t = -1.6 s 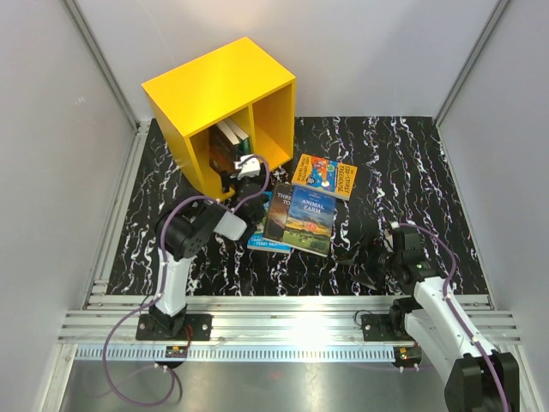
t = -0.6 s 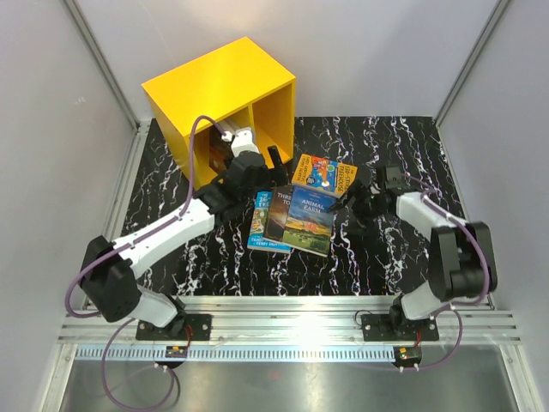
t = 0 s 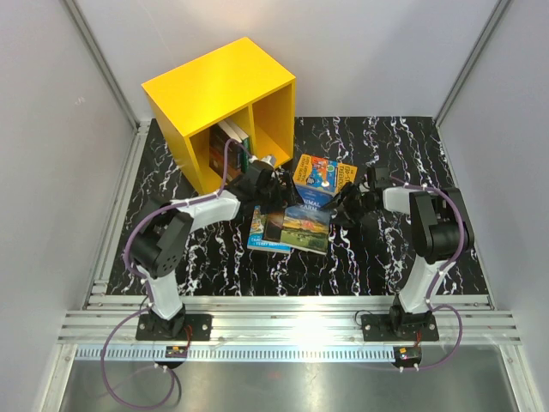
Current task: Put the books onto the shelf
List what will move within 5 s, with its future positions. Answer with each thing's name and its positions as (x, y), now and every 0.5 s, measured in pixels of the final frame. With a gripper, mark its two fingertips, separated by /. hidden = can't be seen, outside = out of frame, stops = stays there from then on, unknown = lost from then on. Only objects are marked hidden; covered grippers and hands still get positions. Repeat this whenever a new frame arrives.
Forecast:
Animal Farm book: (308, 219) (307, 217) (307, 215) (306, 214) hidden (229, 172) (220, 164) (214, 159) (218, 156) (229, 155) (234, 155)
yellow shelf: (222, 119) (222, 119) (222, 119) (222, 119) (222, 119) (222, 119) (222, 119) (222, 119) (225, 119) (231, 117) (233, 118)
dark reddish-brown book: (225, 152) (225, 152) (225, 152) (225, 152) (225, 152) (225, 152) (225, 152) (226, 152) (232, 151) (244, 149) (248, 149)
green-spined book: (237, 148) (237, 148) (237, 148) (237, 148) (237, 148) (237, 148) (237, 148) (237, 148) (241, 147) (253, 144) (256, 145)
robot's left gripper: (281, 208)/(303, 202) (286, 208)/(298, 205) (301, 207)/(304, 206) (297, 210)/(298, 210) (258, 180)/(260, 180) (235, 176)/(237, 176) (208, 166)/(210, 166) (221, 159)/(222, 159) (224, 155)/(225, 155) (219, 154)/(243, 150) (222, 156)/(248, 153)
robot's right gripper: (322, 210)/(330, 222) (317, 207)/(322, 216) (316, 207)/(321, 215) (329, 204)/(337, 213) (342, 212)/(352, 221) (344, 246)/(355, 254) (344, 250)/(356, 257) (344, 253)/(354, 260) (342, 254)/(352, 261) (339, 256)/(349, 263) (337, 253)/(346, 260)

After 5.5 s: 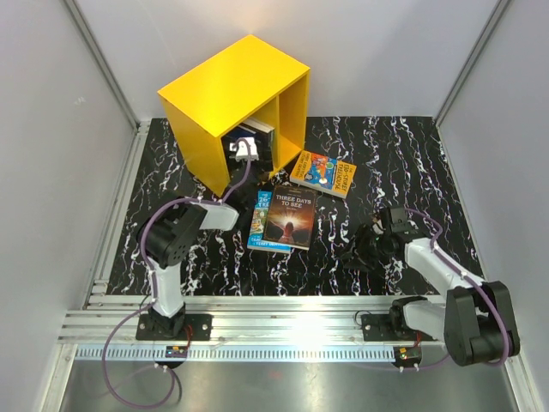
Animal Farm book: (239, 155) (241, 155) (242, 155) (242, 155) (240, 155) (228, 153) (214, 152) stops
Three Days to See book: (290, 217) (290, 217) (290, 217) (290, 217) (290, 217) (290, 217) (290, 217) (290, 217) (290, 216) (290, 213) (299, 204)
blue 26-Storey Treehouse book: (273, 222) (273, 222) (273, 222) (273, 222) (273, 222) (273, 222) (273, 222) (273, 222) (276, 222) (284, 222) (294, 225)
yellow shelf: (235, 118) (236, 118) (236, 118) (236, 118) (235, 117) (228, 117) (220, 117) stops
dark reddish-brown book: (255, 149) (257, 149) (258, 149) (258, 149) (256, 149) (245, 149) (231, 150) stops
green-spined book: (261, 145) (261, 145) (262, 145) (262, 145) (260, 145) (249, 145) (235, 147) stops
robot's left gripper: (236, 149)/(264, 147) (259, 129)/(287, 129) (246, 137)/(276, 134) (255, 149)/(255, 149) (262, 165)/(262, 165) (227, 151)/(227, 151) (207, 156)/(233, 148) (239, 184)/(266, 179) (254, 214)/(278, 208) (267, 217)/(291, 214) (276, 199)/(300, 196)
robot's right gripper: (336, 257)/(345, 265) (337, 250)/(346, 259) (330, 200)/(338, 208) (327, 184)/(332, 189) (333, 194)/(338, 198) (335, 196)/(341, 200) (321, 197)/(338, 214) (313, 211)/(327, 229) (307, 212)/(311, 221) (309, 216)/(310, 218) (317, 199)/(318, 201)

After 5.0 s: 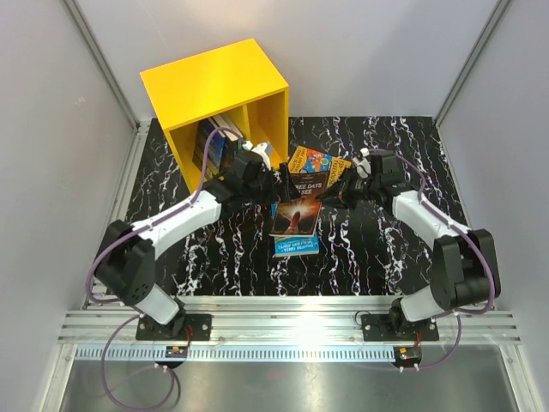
Three Days to See book: (299, 203) (299, 191) (298, 189) (298, 185) (297, 188) (291, 194) (285, 191) hidden (271, 137) (266, 128) (267, 122)
robot's left gripper: (276, 199)/(300, 196) (263, 177)/(284, 172) (278, 183)/(290, 177) (305, 162)/(307, 159) (307, 164)/(308, 164) (299, 176)/(300, 177) (282, 164)/(284, 164) (281, 138)/(283, 138) (270, 126)/(272, 126) (262, 119)/(264, 118) (245, 115)/(269, 109)
robot's right gripper: (317, 199)/(318, 201) (320, 186)/(321, 187) (318, 188)/(318, 189) (320, 195)/(320, 196) (320, 195)/(320, 196) (319, 203)/(320, 204) (340, 186)/(358, 200) (342, 203)/(359, 218) (336, 240)/(353, 253) (335, 258)/(351, 270) (334, 272)/(349, 285)

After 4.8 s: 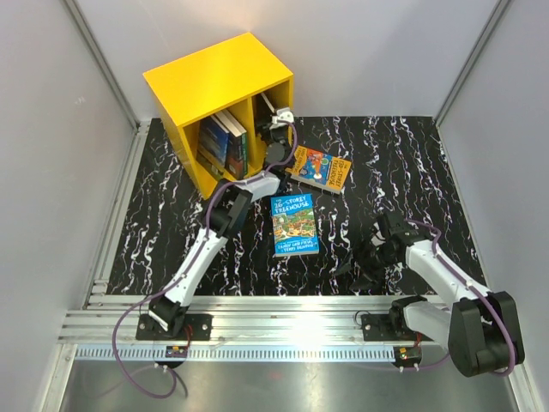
robot's left gripper: (251, 116)/(270, 110) (249, 119)/(273, 113) (288, 132)/(318, 125) (265, 168)/(296, 164) (255, 226)/(278, 220) (269, 225)/(290, 218) (271, 224)/(292, 216) (271, 225)/(291, 217) (271, 225)/(291, 217) (270, 221)/(279, 208) (289, 222)/(291, 204)
robot's right gripper: (335, 274)/(350, 287) (333, 268)/(347, 281) (334, 249)/(348, 261) (330, 206)/(345, 217) (318, 215)/(329, 224) (306, 209)/(308, 210) (306, 203)/(307, 205) (299, 210)/(304, 214) (302, 217)/(302, 218) (301, 193)/(301, 193) (303, 214)/(303, 214)

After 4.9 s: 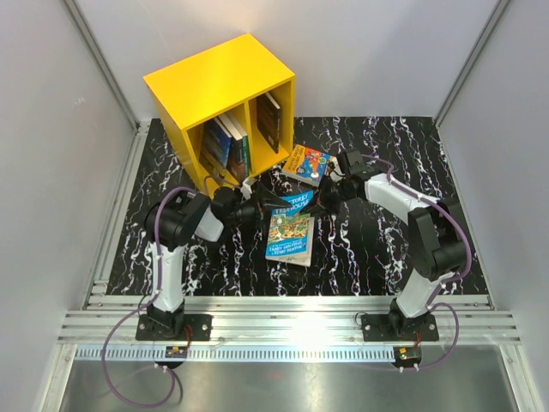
blue 26-Storey Treehouse book: (291, 227) (292, 212) (293, 196) (284, 158) (275, 130) (268, 127) stops
robot's left gripper: (289, 222)/(291, 204) (291, 213)/(292, 210) (295, 194)/(299, 193) (288, 148)/(295, 149) (273, 128)/(278, 128) (262, 117)/(267, 116) (255, 121)/(260, 119) (246, 122)/(268, 114) (274, 137)/(300, 133) (280, 170)/(308, 165) (262, 208)/(291, 202)
robot's right gripper: (303, 215)/(303, 215) (293, 201)/(312, 215) (338, 192)/(362, 206) (353, 197)/(379, 214) (349, 219)/(377, 235) (345, 244)/(374, 257) (344, 257)/(372, 269) (339, 254)/(366, 267) (337, 245)/(363, 259) (335, 181)/(358, 197) (331, 138)/(345, 153)

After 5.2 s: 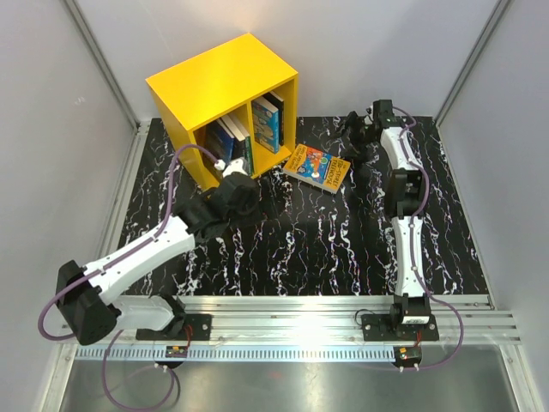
orange 130-Storey Treehouse book: (317, 168) (295, 190) (288, 197) (288, 197) (288, 197) (288, 197) (288, 197) (293, 212) (298, 228) (298, 231) (303, 231)
robot's left gripper: (253, 217)/(281, 209) (243, 236)/(267, 222) (239, 204)/(262, 191) (252, 177)/(275, 167) (255, 201)/(281, 194) (240, 202)/(268, 199) (261, 198)/(287, 197) (272, 190)/(295, 189) (282, 225)/(305, 228) (289, 217)/(312, 217) (317, 230)/(328, 228)
robot's right gripper: (328, 141)/(341, 157) (306, 192)/(321, 206) (314, 195)/(332, 209) (306, 185)/(322, 200) (304, 190)/(319, 206) (305, 195)/(320, 211) (305, 192)/(318, 209) (306, 193)/(310, 200) (315, 222)/(320, 230) (312, 228)/(316, 235) (308, 234)/(312, 241)

